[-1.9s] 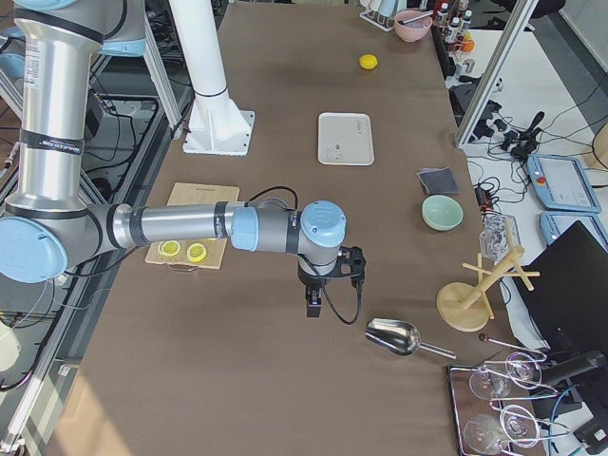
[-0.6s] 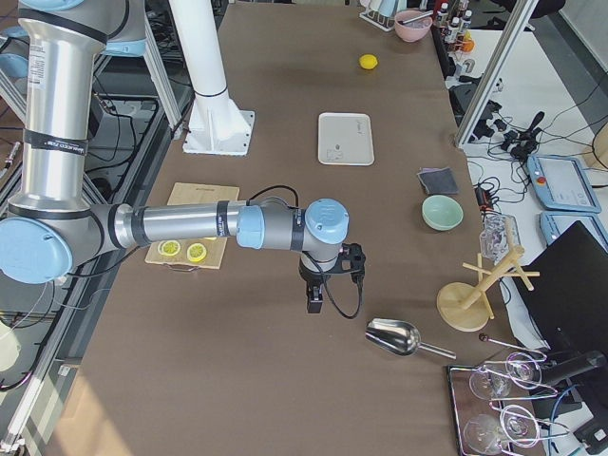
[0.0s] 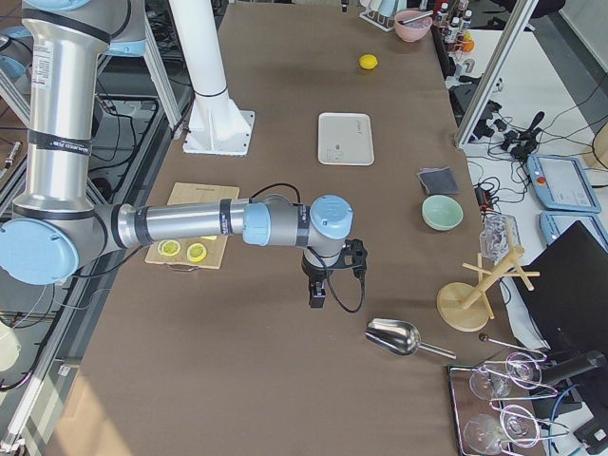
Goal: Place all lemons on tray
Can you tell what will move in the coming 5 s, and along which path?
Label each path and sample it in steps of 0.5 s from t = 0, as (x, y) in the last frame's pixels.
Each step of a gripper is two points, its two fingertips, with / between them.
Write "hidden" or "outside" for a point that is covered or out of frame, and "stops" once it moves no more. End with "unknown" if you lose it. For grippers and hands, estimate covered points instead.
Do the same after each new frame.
yellow lemon: (368, 62) (368, 62) (368, 62) (368, 62) (368, 62) (369, 63) (369, 63) (365, 74) (358, 93) (351, 117) hidden
robot's left gripper: (347, 5)/(345, 11) (358, 20)/(354, 25) (366, 39)/(361, 45) (368, 50)/(362, 57) (367, 54)/(362, 62) (368, 57)/(363, 64) (367, 60)/(364, 66) (364, 68)/(364, 73) (352, 93)/(354, 98) (344, 108)/(347, 114) (348, 99)/(352, 107)
robot's right gripper: (311, 270)/(313, 301) (327, 246)/(329, 274) (331, 238)/(334, 264) (330, 240)/(333, 266) (330, 240)/(333, 266) (330, 240)/(333, 266) (330, 239)/(333, 264) (331, 234)/(334, 260) (334, 227)/(337, 253) (338, 209)/(339, 233) (336, 200)/(335, 222)

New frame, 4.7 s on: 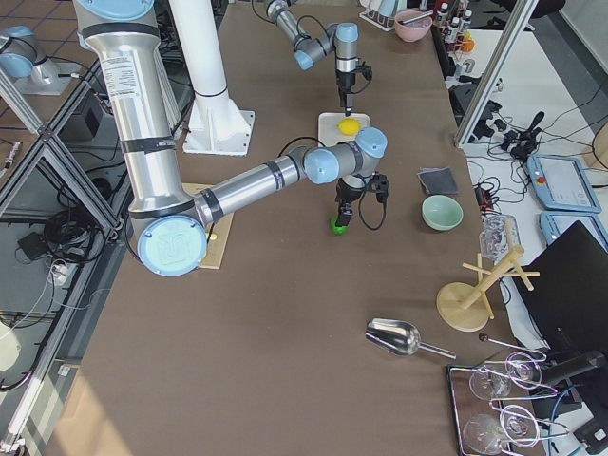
yellow lemon: (349, 126) hidden hidden hidden (351, 154) (351, 154) (351, 154) hidden (351, 154) stops
green lime: (338, 225) (338, 225) (338, 225) (338, 225) (338, 225) (338, 226) (338, 226) (346, 200) (350, 157) (344, 136) (336, 125)
robot's left gripper: (343, 107)/(347, 115) (356, 89)/(359, 97) (372, 68)/(372, 77) stops
robot's right gripper: (338, 203)/(338, 226) (335, 203)/(334, 224) (341, 212)/(329, 228) (348, 220)/(329, 230) (355, 222)/(334, 230) (352, 221)/(331, 228) (347, 221)/(328, 227) (350, 198)/(338, 203) (355, 152)/(344, 159) (340, 119)/(333, 128) (335, 120)/(331, 129)

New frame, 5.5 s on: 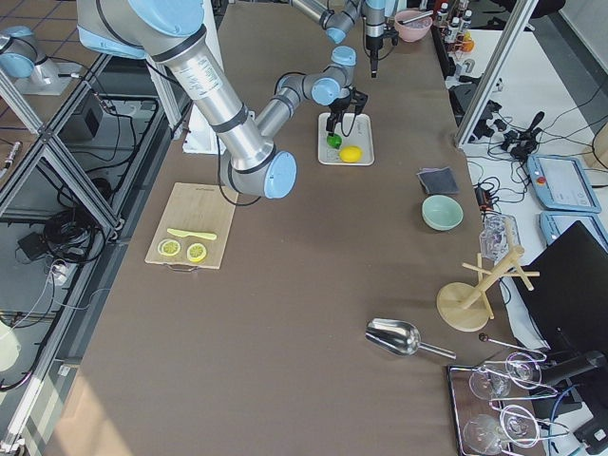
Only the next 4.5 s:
robot's left gripper: (373, 68)/(373, 77) (373, 64)/(373, 73) (372, 43)/(370, 51) (358, 17)/(355, 24) (341, 6)/(342, 13) outside/(341, 2) outside/(341, 1) outside/(342, 2) stops
robot's right gripper: (338, 123)/(331, 135) (347, 128)/(339, 143) (357, 148)/(351, 164) (361, 184)/(359, 205) (337, 229)/(339, 255) (328, 247)/(331, 276) (320, 264)/(319, 296) (319, 269)/(317, 301) (318, 272)/(315, 304) (317, 274)/(314, 307)

